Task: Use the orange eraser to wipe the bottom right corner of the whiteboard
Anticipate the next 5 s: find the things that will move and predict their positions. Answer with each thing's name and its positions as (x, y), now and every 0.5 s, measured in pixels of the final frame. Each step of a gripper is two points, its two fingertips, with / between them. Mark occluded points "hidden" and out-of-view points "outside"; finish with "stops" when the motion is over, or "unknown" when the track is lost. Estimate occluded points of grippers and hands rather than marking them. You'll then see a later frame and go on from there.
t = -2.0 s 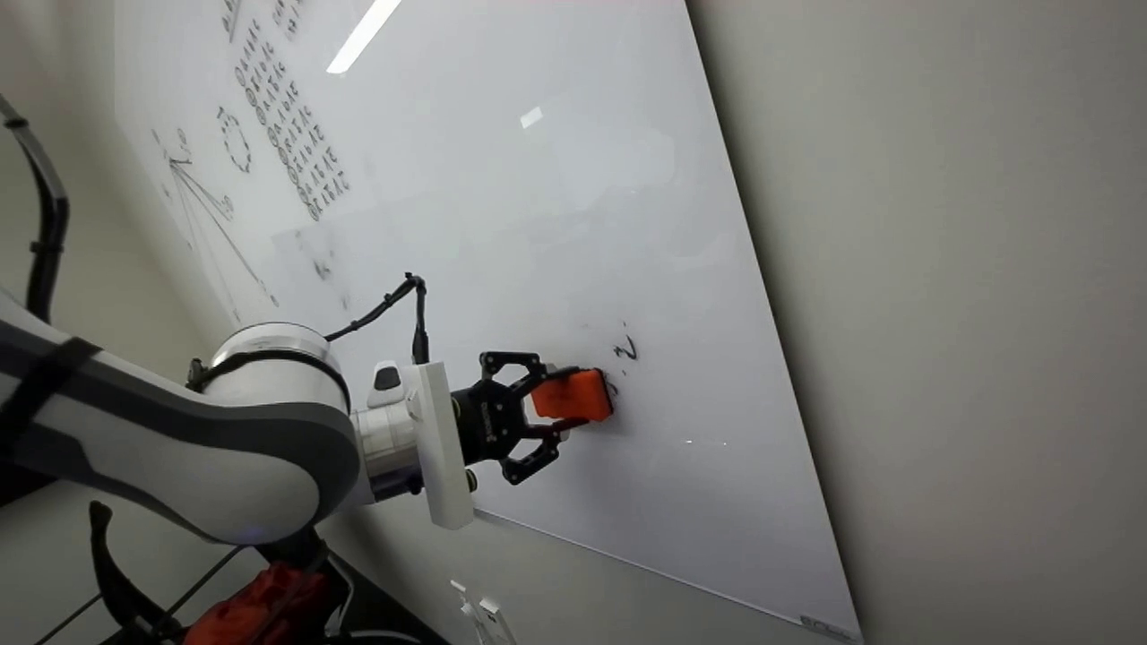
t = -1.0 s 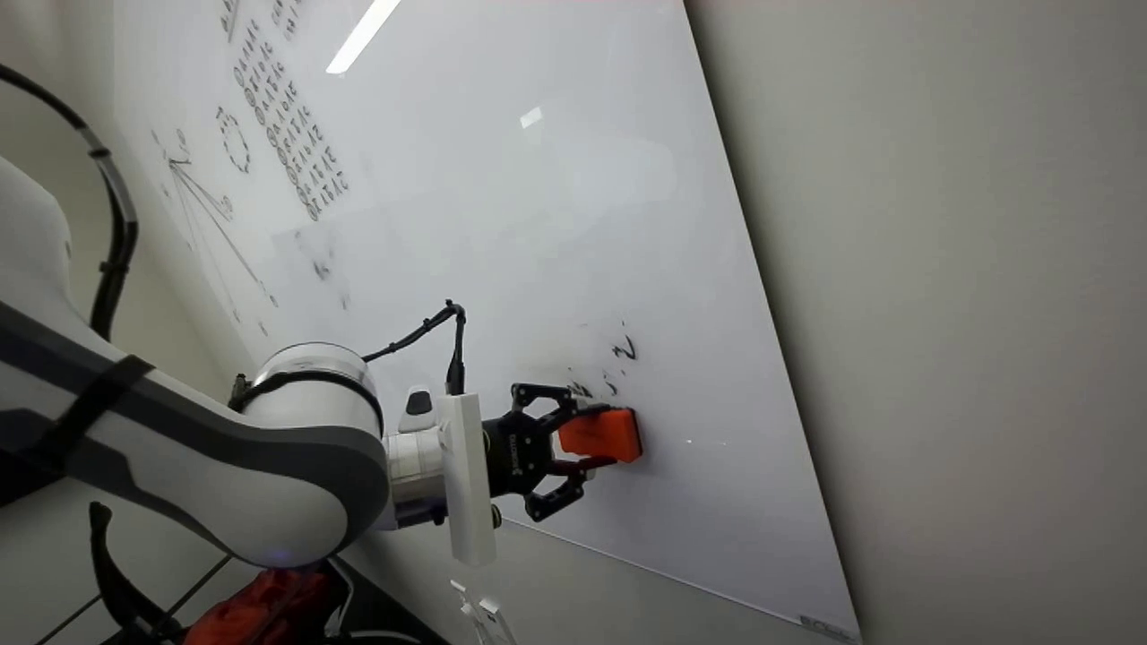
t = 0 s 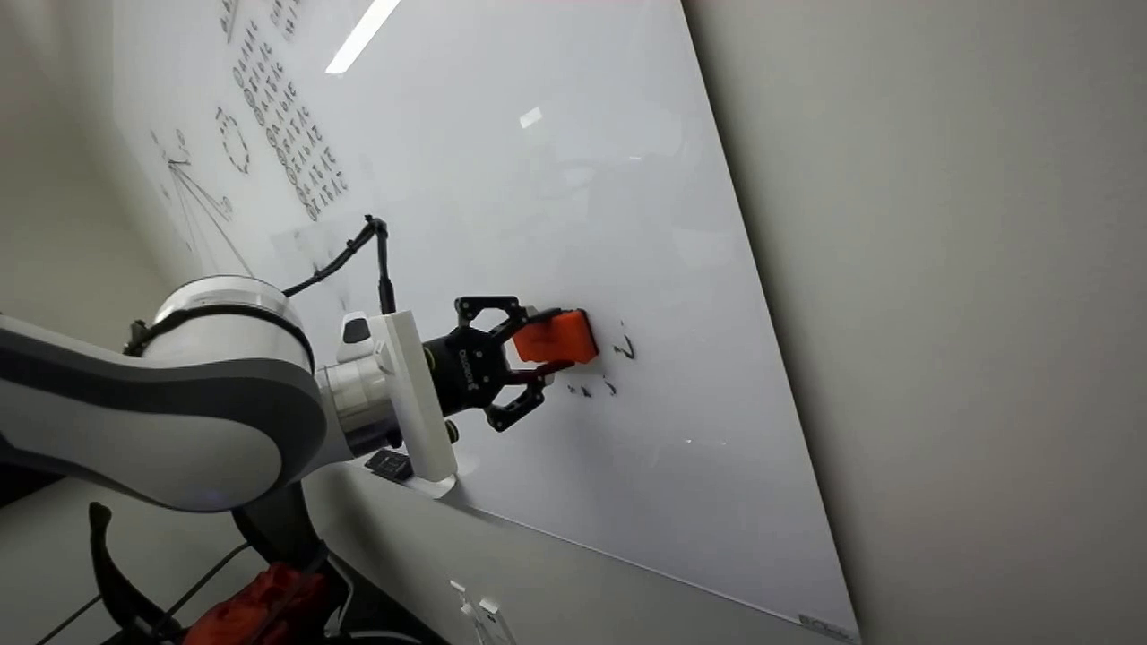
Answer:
orange eraser: (556, 339) (566, 389) (576, 439) (577, 457) (556, 414) (542, 375) (548, 383) (562, 415) (554, 450) (507, 458) (480, 460)
gripper: (557, 318)/(568, 362) (570, 373)/(578, 415) (584, 428)/(590, 470) (582, 437)/(587, 479) (558, 395)/(565, 436) (543, 353)/(553, 394) (547, 358)/(557, 399) (566, 395)/(575, 437) (571, 436)/(574, 478) (514, 440)/(517, 477) (486, 444)/(490, 480)

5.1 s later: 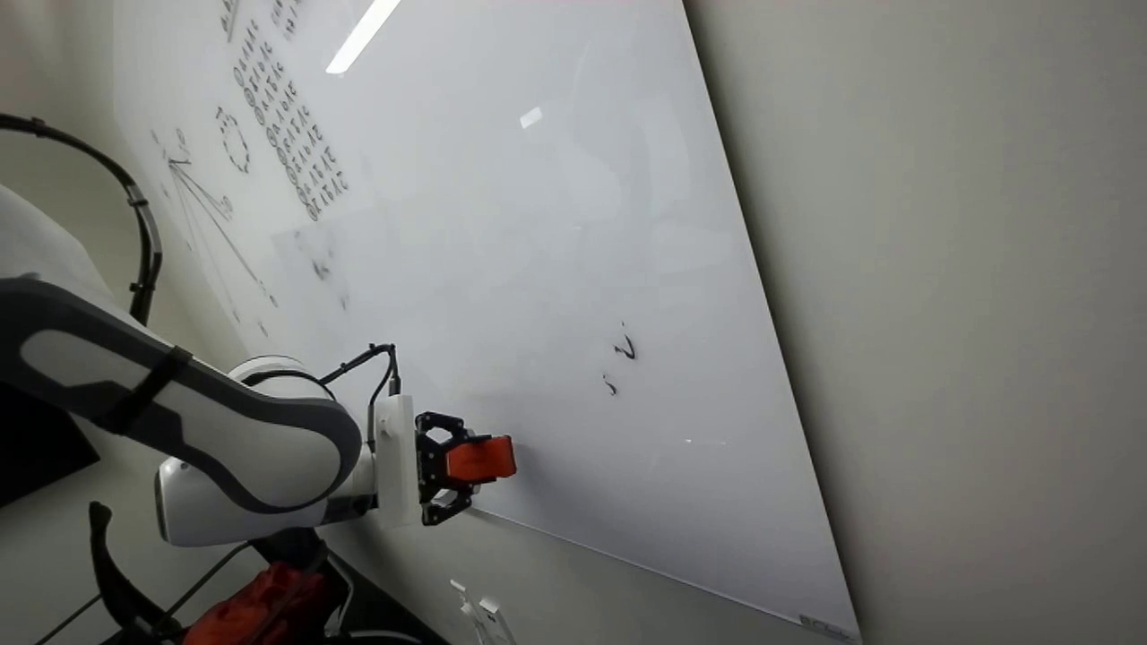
orange eraser: (480, 460) (449, 453) (384, 451) (365, 446) (353, 450) (344, 456) (340, 458) (350, 452) (368, 447) (388, 443) (405, 449)
gripper: (486, 444)/(490, 480) (458, 439)/(456, 473) (394, 437)/(387, 464) (373, 440)/(365, 467) (372, 449)/(355, 468) (354, 471)/(332, 480) (357, 474)/(335, 482) (355, 465)/(333, 466) (385, 448)/(364, 447) (405, 456)/(385, 455) (415, 460)/(395, 459)

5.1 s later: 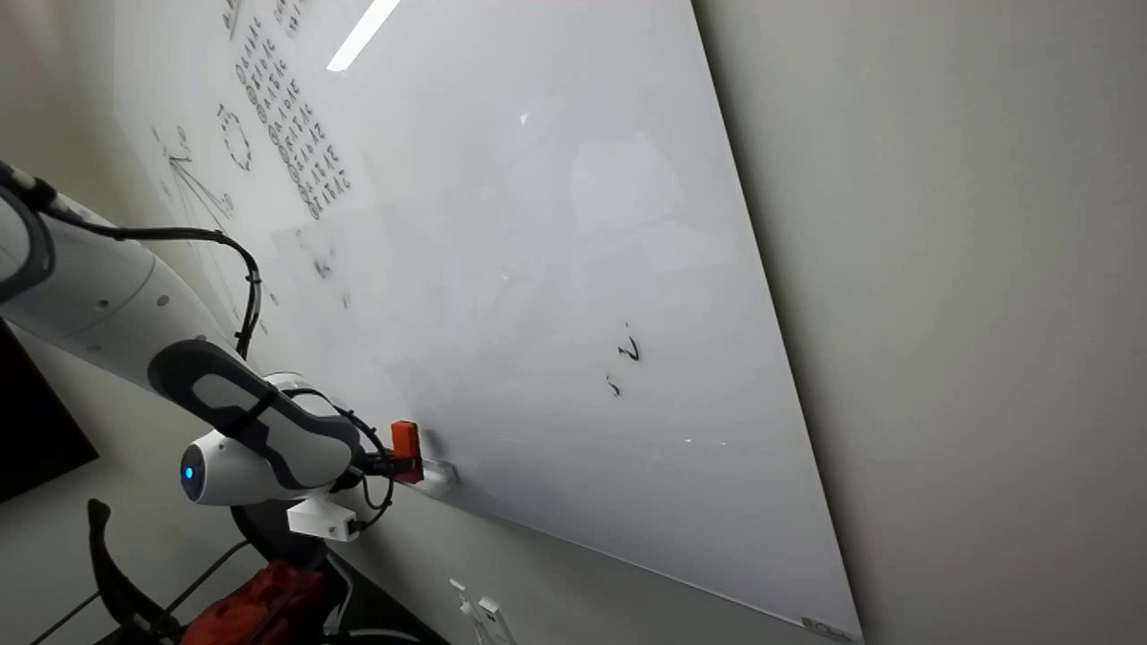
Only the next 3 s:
gripper: (417, 465)/(398, 464) (428, 473)/(409, 471) (426, 468)/(407, 467) (424, 468)/(403, 468) (425, 469)/(394, 469) (402, 485)/(371, 482) (362, 488)/(328, 487)

